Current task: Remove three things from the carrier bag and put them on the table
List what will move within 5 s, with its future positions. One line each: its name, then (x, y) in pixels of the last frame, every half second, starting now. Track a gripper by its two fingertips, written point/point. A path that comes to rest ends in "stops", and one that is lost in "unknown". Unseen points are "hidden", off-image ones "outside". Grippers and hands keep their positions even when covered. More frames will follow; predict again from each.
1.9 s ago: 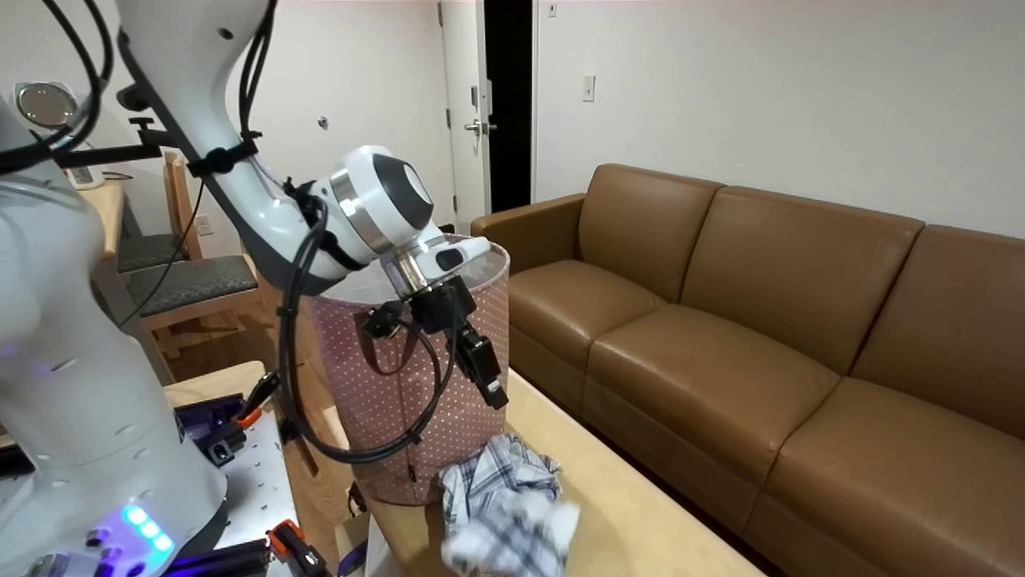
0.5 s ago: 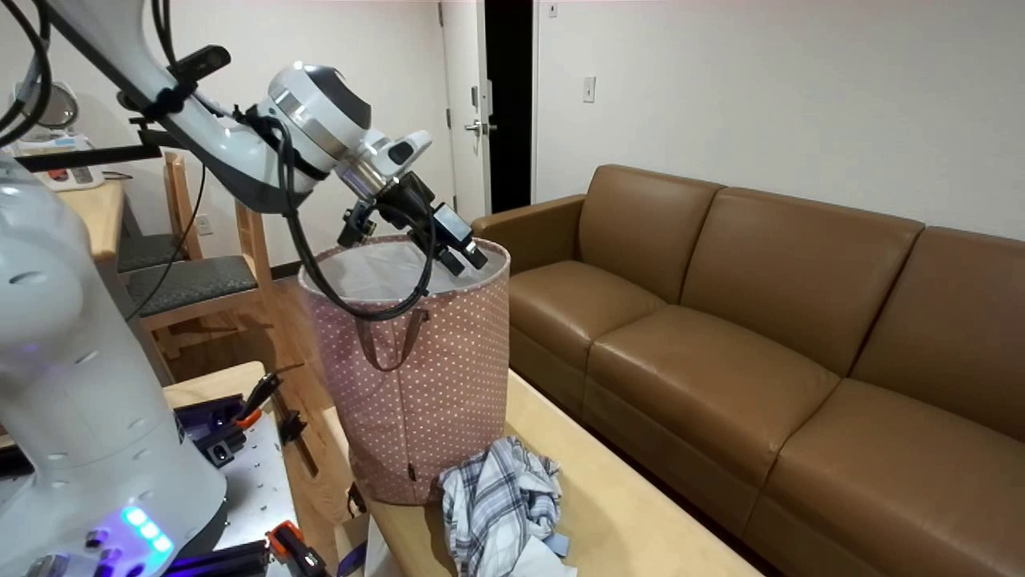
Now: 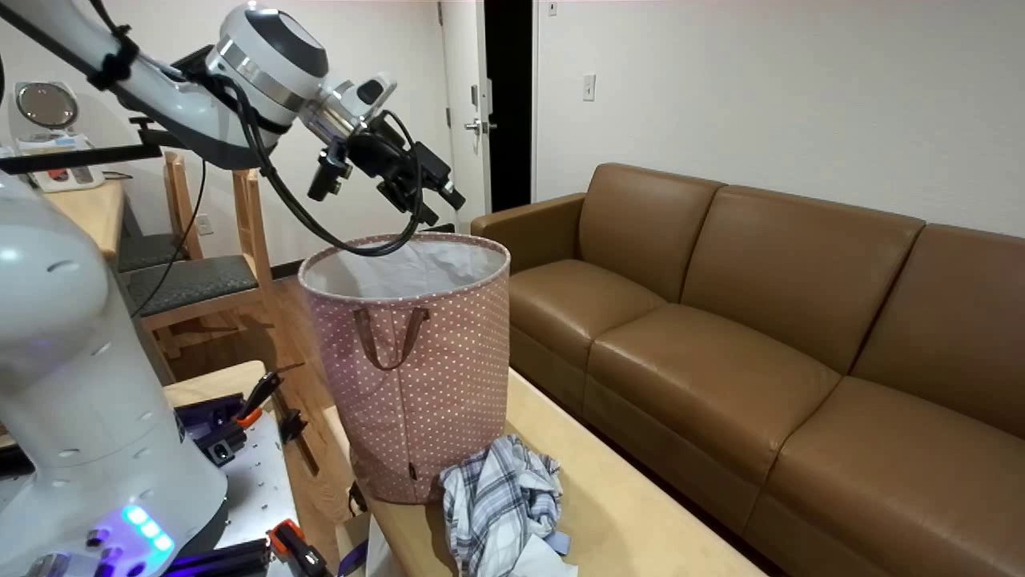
gripper: (461, 207)/(438, 223) (438, 224)/(409, 243) (419, 245)/(388, 252) (413, 296)/(381, 290) (406, 353)/(377, 341) (410, 368)/(382, 354) (409, 376)/(394, 366) (405, 373)/(403, 371) (402, 343)/(400, 342) (400, 294)/(398, 293) (419, 286)/(416, 286)

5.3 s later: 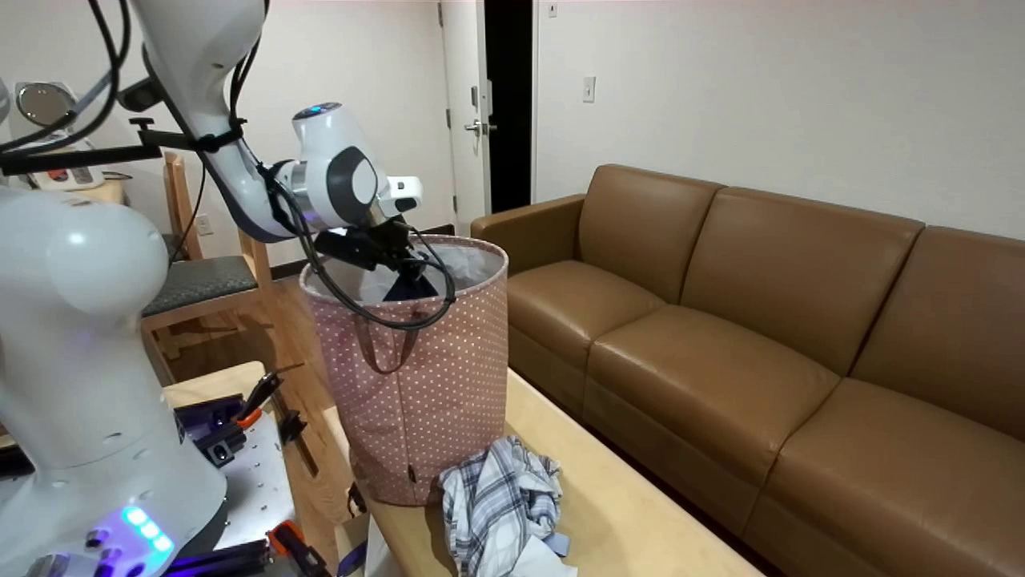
navy garment: (413, 333) (427, 309) (428, 286) (429, 263) (422, 240) (416, 222) (442, 200) (467, 194) (528, 190) (536, 247) (544, 305)
gripper: (418, 287)/(416, 286) (435, 257)/(432, 257) (442, 194)/(440, 194) (439, 206)/(437, 206) (423, 140)/(421, 139) (417, 157)/(415, 156) (456, 119)/(455, 117) (479, 103)/(479, 102) (541, 83)/(541, 80) (554, 194)/(555, 191) (559, 214)/(559, 211)

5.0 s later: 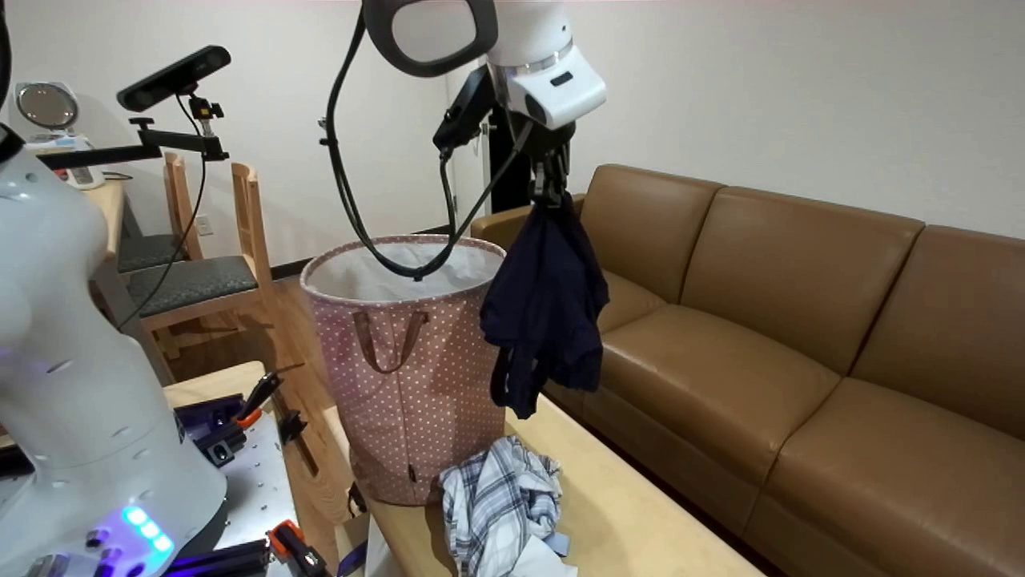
navy garment: (544, 305) (547, 374) (551, 391) (557, 450) (561, 503) (566, 530) stops
gripper: (559, 214)/(559, 211) (561, 295)/(562, 292) (564, 313)/(565, 311) (570, 376)/(572, 373) (574, 455)/(576, 452) (562, 473)/(572, 462) (538, 438)/(564, 411) (536, 352)/(563, 315) (511, 298)/(535, 263) (503, 263)/(524, 236) (459, 254)/(474, 239)

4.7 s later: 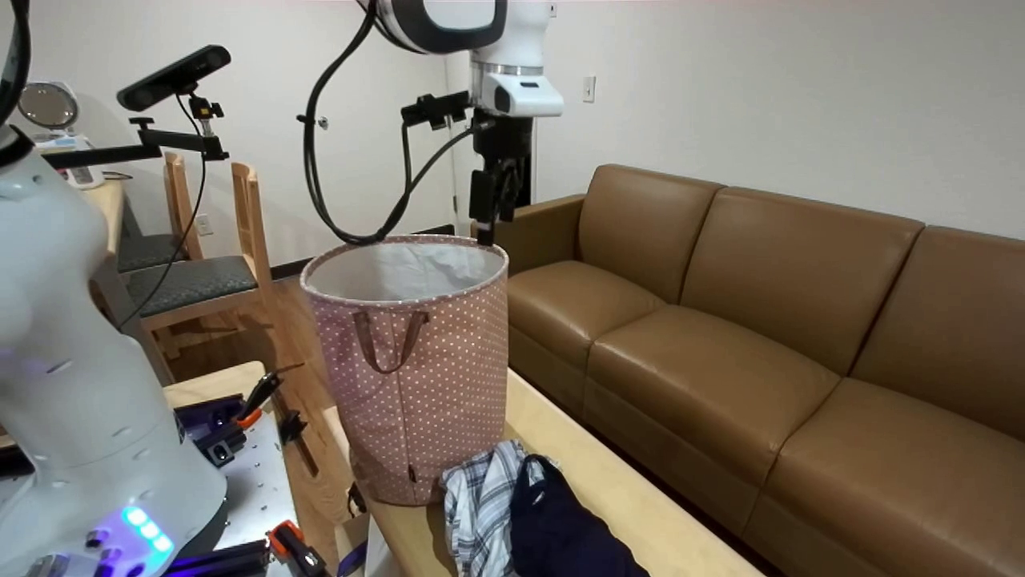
gripper: (487, 245)/(508, 224) (452, 268)/(466, 254) (455, 275)/(465, 262) (424, 264)/(418, 262) (434, 282)/(421, 282) (442, 294)/(423, 285) (427, 359)/(407, 345) (437, 383)/(415, 367) (448, 388)/(423, 373) (449, 392)/(425, 376) (443, 398)/(419, 381)

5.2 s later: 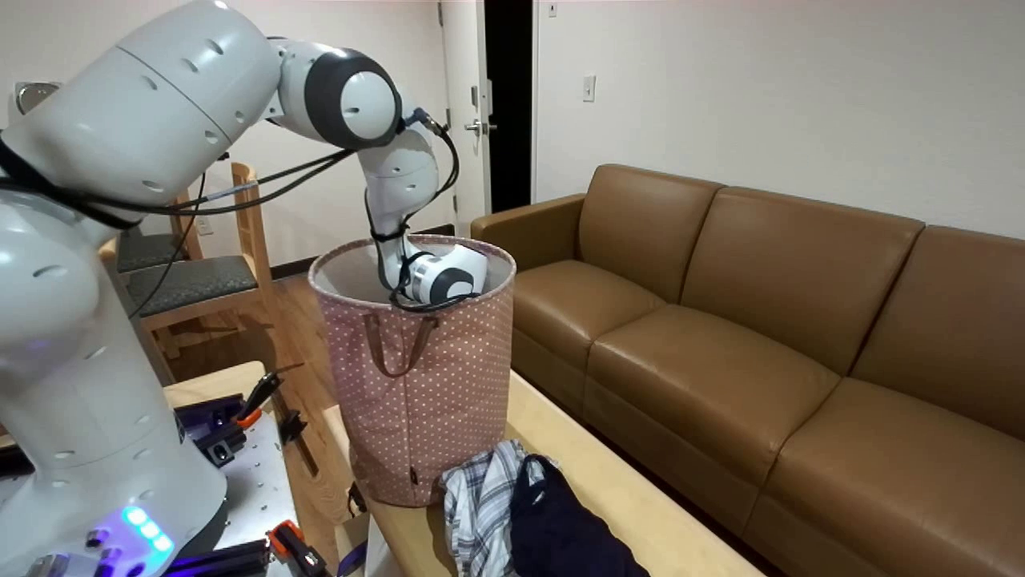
olive green jacket: hidden hidden hidden hidden hidden hidden (422, 373) (420, 349) (413, 333) (406, 315) (405, 308)
gripper: (442, 406)/(419, 388) (438, 414)/(421, 402) (432, 412)/(427, 409) (428, 399)/(426, 398) (419, 366)/(417, 364) (409, 350)/(408, 349) (416, 339)/(414, 338) (422, 269)/(421, 268) (416, 269)/(414, 269) (401, 212)/(399, 212) (400, 204)/(398, 203)

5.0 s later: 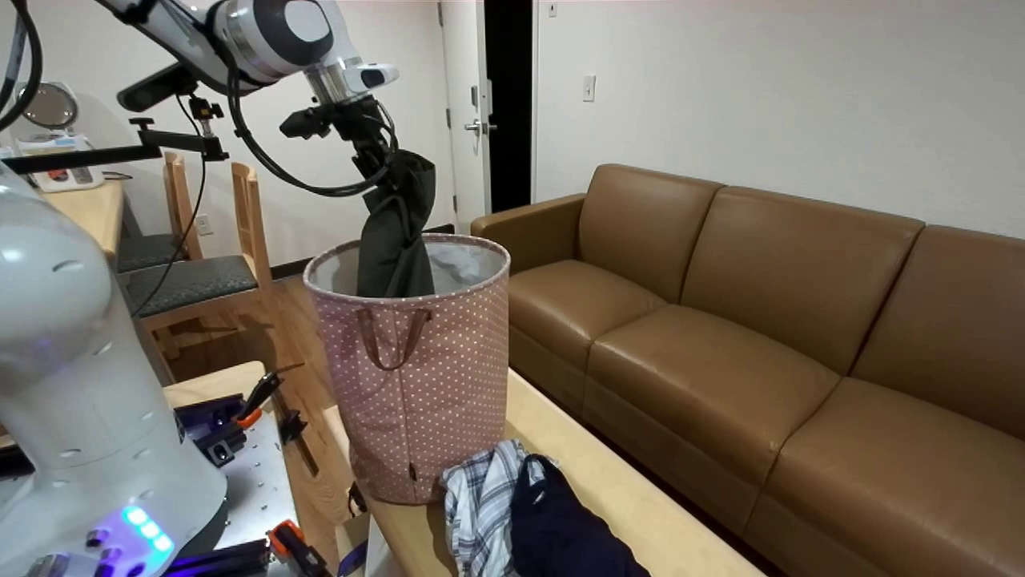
olive green jacket: (405, 308) (406, 284) (406, 260) (409, 238) (415, 219) (421, 200) (421, 168) (377, 173) (313, 246) (450, 257) (448, 275)
gripper: (400, 204)/(398, 203) (401, 134)/(400, 134) (384, 31)/(383, 31) (385, 2)/(384, 2) outside outside outside outside outside outside outside

